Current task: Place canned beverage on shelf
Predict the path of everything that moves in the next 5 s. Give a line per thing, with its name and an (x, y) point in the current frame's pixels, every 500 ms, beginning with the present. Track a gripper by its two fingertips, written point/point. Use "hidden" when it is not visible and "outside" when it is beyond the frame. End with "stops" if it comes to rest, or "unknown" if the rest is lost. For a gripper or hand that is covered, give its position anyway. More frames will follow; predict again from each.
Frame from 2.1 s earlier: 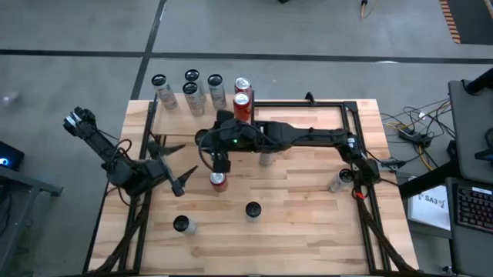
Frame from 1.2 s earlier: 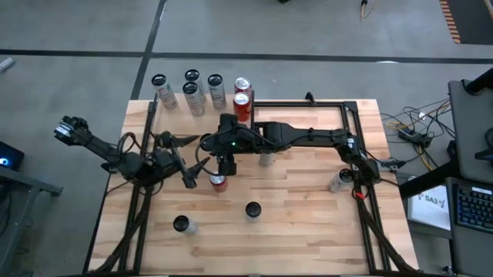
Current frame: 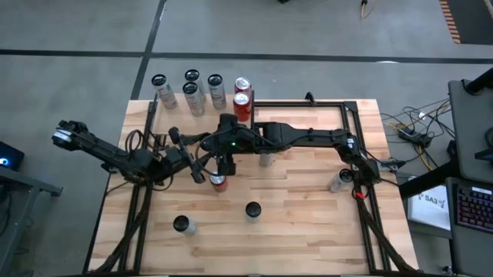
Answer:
silver can with black lid: (210, 150) (185, 130) (169, 119) (159, 114) (157, 112) (160, 113) stops
robot's left gripper: (209, 134)/(216, 148) (175, 115)/(188, 122) (157, 106)/(170, 109) (148, 102)/(161, 103) (145, 101)/(158, 101) (147, 102)/(161, 102) (151, 103)/(165, 103) (151, 103)/(167, 104) (148, 103)/(166, 103) (148, 97)/(166, 100) (170, 123)/(181, 132)
robot's right gripper: (210, 153)/(211, 136) (215, 143)/(219, 122) (227, 137)/(232, 117) stops

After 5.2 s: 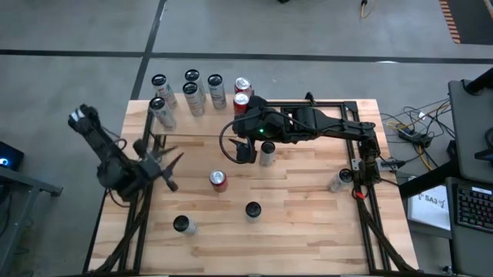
robot's left gripper: (178, 146)/(183, 151) (184, 198)/(184, 198) (177, 143)/(177, 143) (165, 121)/(165, 121) (157, 116)/(157, 116) (169, 125)/(169, 125) (167, 126)/(167, 126) (161, 121)/(161, 121) (159, 119)/(159, 119) (161, 118)/(161, 118) (153, 109)/(153, 109)
robot's right gripper: (231, 139)/(236, 119) (233, 140)/(237, 119) (232, 140)/(237, 119) (232, 140)/(237, 119) (232, 139)/(237, 119) (231, 139)/(237, 119) (231, 139)/(237, 119) (231, 139)/(237, 119) (231, 139)/(236, 119) (209, 135)/(214, 119) (186, 119)/(186, 119)

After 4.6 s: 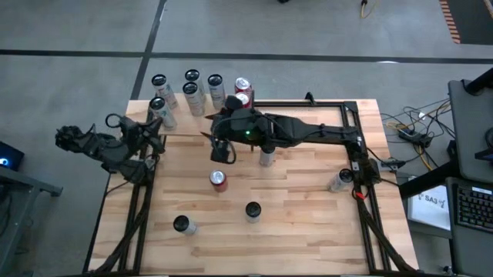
robot's left gripper: (162, 118)/(162, 118) (152, 108)/(152, 108) (162, 119)/(162, 119) (157, 116)/(157, 116) (156, 115)/(156, 115) (156, 113)/(156, 113) (163, 113)/(163, 113) (180, 131)/(180, 131) (175, 131)/(175, 131) (163, 119)/(163, 119) (163, 112)/(163, 112)
robot's right gripper: (202, 131)/(206, 118) (184, 118)/(184, 117) (190, 114)/(191, 113) (193, 113)/(193, 113) (195, 111)/(195, 111) (195, 111)/(195, 111) (202, 112)/(203, 112) (240, 121)/(240, 120) (250, 125)/(250, 125) stops

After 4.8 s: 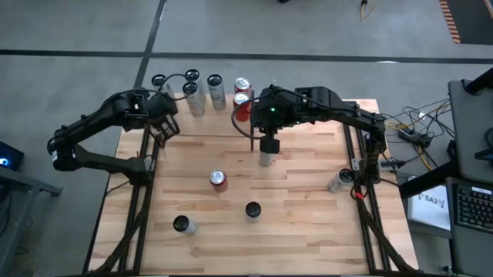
robot's left gripper: (161, 114)/(161, 114) (162, 106)/(162, 106) (164, 110)/(164, 110) (162, 109)/(162, 109) (161, 103)/(161, 103) (165, 106)/(165, 106) (166, 112)/(166, 112) (171, 126)/(171, 126) (191, 159)/(191, 159) (195, 181)/(195, 181) (196, 180)/(196, 180)
robot's right gripper: (254, 127)/(254, 127) (254, 127)/(254, 127) (254, 127)/(254, 126) (254, 127)/(254, 127) (254, 127)/(254, 127) (254, 127)/(254, 127) (253, 131)/(253, 131) (252, 144)/(252, 144) (251, 160)/(251, 160) (244, 170)/(244, 170) (243, 170)/(243, 170)

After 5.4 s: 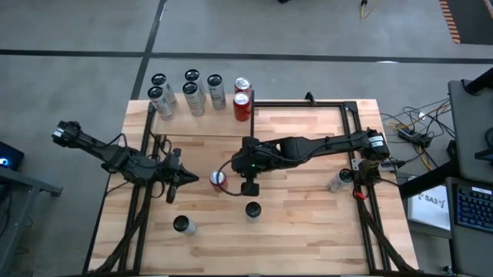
red soda can: (219, 182) (219, 182) (219, 182) (219, 182) (219, 182) (219, 174) (220, 155) (220, 135) (224, 131) (228, 131) (235, 128)
robot's left gripper: (198, 179)/(198, 179) (201, 178)/(201, 178) (197, 174)/(197, 174) (194, 171)/(194, 171) stops
robot's right gripper: (234, 170)/(234, 170) (215, 175)/(215, 174) (214, 179)/(215, 172) (215, 182)/(219, 164) (215, 185)/(220, 166) (216, 186)/(219, 170) (212, 179)/(215, 164) (217, 140)/(223, 125) (222, 134)/(227, 120) (225, 135)/(231, 121) (235, 132)/(242, 118)

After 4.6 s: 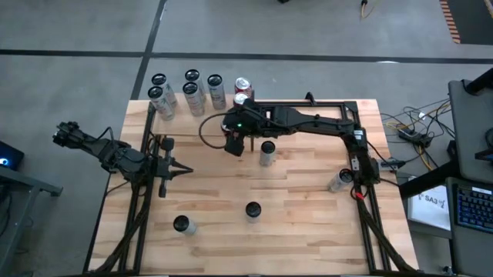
red soda can: (230, 131) (237, 127) (240, 125) (241, 124) (241, 124) stops
robot's right gripper: (227, 134)/(233, 119) (234, 130)/(242, 117) (235, 128)/(243, 116) (235, 128)/(245, 114) (236, 126)/(246, 112) (237, 124)/(247, 110) (238, 119)/(250, 105) (239, 127)/(248, 115) (237, 129)/(238, 129) stops

